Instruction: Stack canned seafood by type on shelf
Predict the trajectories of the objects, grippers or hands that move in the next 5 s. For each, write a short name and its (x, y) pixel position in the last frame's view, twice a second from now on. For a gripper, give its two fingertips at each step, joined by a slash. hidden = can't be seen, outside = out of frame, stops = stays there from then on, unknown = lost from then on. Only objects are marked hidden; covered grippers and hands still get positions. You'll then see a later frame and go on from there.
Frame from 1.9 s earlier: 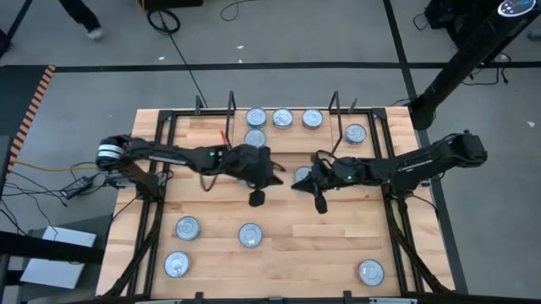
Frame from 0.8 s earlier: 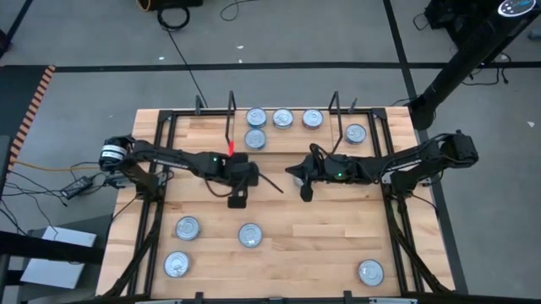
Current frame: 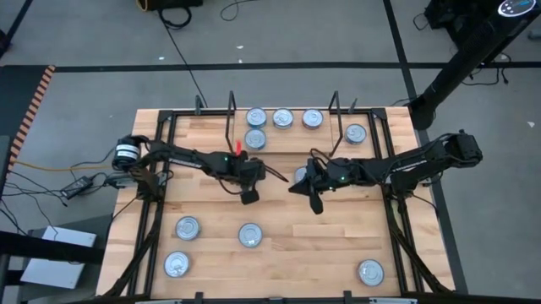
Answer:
silver-lidded can with blue label: hidden hidden hidden hidden hidden hidden (247, 174) (247, 174) (247, 174) (249, 177) (254, 188)
robot's left gripper: (253, 180)/(253, 180) (262, 191)/(262, 191) (260, 188)/(260, 188) (253, 187)/(253, 187) (244, 180)/(244, 180) (257, 177)/(257, 177) (251, 188)/(251, 188) (254, 188)/(254, 188) (252, 175)/(252, 175) (248, 180)/(248, 180) (266, 191)/(266, 191)
robot's right gripper: (289, 191)/(289, 191) (290, 185)/(290, 185) (290, 186)/(290, 186) (290, 180)/(290, 179) (290, 168)/(290, 168) (293, 175)/(293, 175) (293, 179)/(293, 179) (290, 183)/(290, 183) (289, 185)/(289, 184) (287, 182)/(287, 182) (286, 192)/(286, 191)

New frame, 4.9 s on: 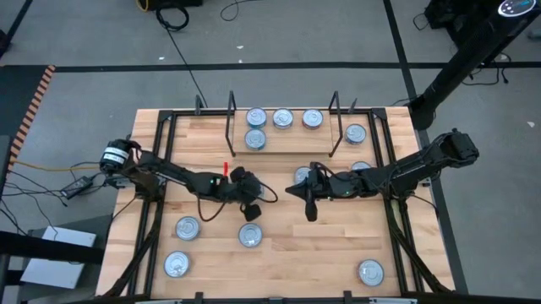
robot's left gripper: (261, 192)/(261, 192) (260, 192)/(260, 192) (242, 188)/(242, 188) (251, 183)/(251, 183) (251, 176)/(251, 176) (256, 178)/(256, 178) (260, 178)/(260, 178) (257, 171)/(257, 171) (252, 177)/(252, 177) stops
robot's right gripper: (286, 190)/(286, 190) (287, 197)/(287, 197) (284, 199)/(284, 198) (277, 195)/(277, 195) (272, 206)/(272, 206) (256, 206)/(257, 206) (261, 202)/(261, 201) (258, 203)/(258, 203) (262, 206)/(262, 206) stops

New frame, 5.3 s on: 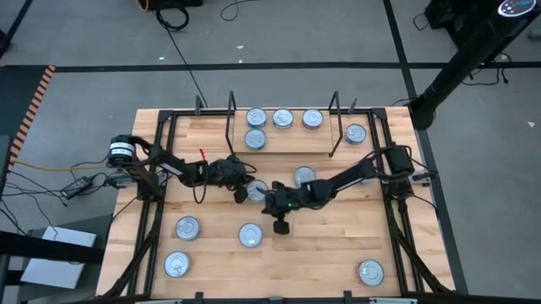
silver-lidded can with blue label: (257, 191) (259, 195) (261, 196) (263, 195) (264, 196) (263, 197) (263, 196) (267, 195) stops
robot's left gripper: (255, 179)/(255, 179) (257, 186)/(257, 186) (258, 188)/(258, 188) (258, 189)/(258, 189) (259, 185)/(259, 185) (268, 187)/(268, 187) (267, 181)/(267, 181) (256, 175)/(256, 176) (254, 176)/(255, 182) (256, 187)/(258, 195) (256, 186)/(260, 198)
robot's right gripper: (262, 212)/(262, 212) (263, 208)/(263, 207) (258, 198)/(259, 198) (258, 190)/(259, 190) (269, 181)/(269, 180) (275, 187)/(275, 186) (278, 193)/(279, 187) (279, 197)/(280, 189) (278, 197)/(280, 189) (281, 206)/(282, 195) (283, 202)/(284, 189)

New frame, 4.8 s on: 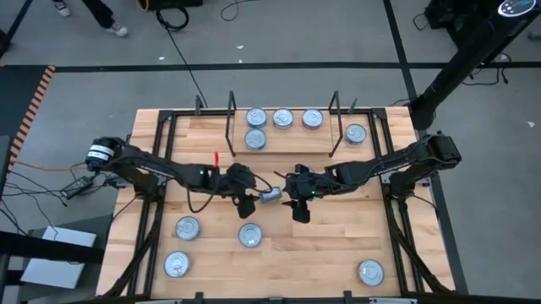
silver-lidded can with blue label: (270, 195) (268, 195) (269, 193) (270, 193) (269, 192) (279, 160) (280, 148) (279, 143) (279, 141) stops
robot's left gripper: (256, 186)/(260, 198) (258, 185)/(262, 199) (263, 184)/(268, 197) (268, 187)/(273, 200) (268, 188)/(269, 195) (278, 154)/(279, 162) (282, 139)/(283, 147) (281, 137)/(281, 145) (283, 139)/(283, 148) (285, 138)/(286, 148) (290, 141)/(290, 142)
robot's right gripper: (282, 204)/(283, 192) (281, 195)/(284, 182) (281, 197)/(284, 184) (283, 200)/(284, 186) (284, 199)/(286, 186) (308, 182)/(312, 170) (319, 179)/(323, 170) (319, 180)/(322, 171) (319, 180)/(322, 171) (317, 180)/(321, 171) (318, 183)/(320, 176)

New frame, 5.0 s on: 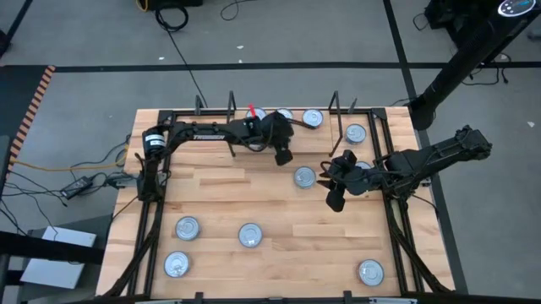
silver-lidded can with pink label: (370, 273) (370, 273) (370, 273) (370, 273) (370, 273) (370, 273) (370, 273) (370, 273) (366, 270) (356, 263) (333, 242)
robot's left gripper: (289, 141)/(290, 141) (285, 142)/(285, 142) (290, 143)/(290, 143) (290, 139)/(290, 139) (285, 139)/(285, 139) (285, 138)/(285, 138) (302, 153)/(302, 153) (303, 175)/(303, 175) (287, 169)/(287, 169) (283, 175)/(283, 175) (284, 176)/(284, 176)
robot's right gripper: (318, 182)/(320, 176) (319, 184)/(319, 182) (319, 184)/(319, 183) (318, 184)/(319, 182) (318, 183)/(318, 181) (317, 182)/(318, 181) (329, 209)/(329, 209) (361, 254)/(361, 254) (370, 270)/(370, 270) (354, 262)/(354, 262) (332, 240)/(332, 239)

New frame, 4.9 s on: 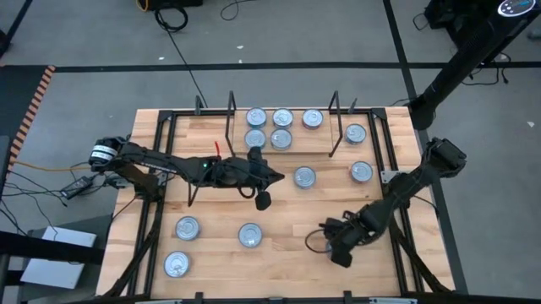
silver-lidded can with pink label: (337, 247) (320, 228) (320, 225) (319, 225) (316, 224) (311, 218) (308, 215) (307, 217) (307, 215) (304, 213) (301, 213)
robot's left gripper: (284, 176)/(284, 176) (284, 181)/(284, 181) (286, 184)/(286, 184) (292, 199)/(292, 199) (304, 204)/(304, 204) stops
robot's right gripper: (337, 246)/(337, 245) (320, 225)/(320, 225) (323, 229)/(323, 229) (337, 240)/(337, 240) (330, 239)/(330, 238) (318, 232)/(318, 232) (312, 225)/(312, 225) (307, 227)/(307, 227) (316, 228)/(316, 228) (311, 222)/(311, 222) (306, 221)/(306, 221)

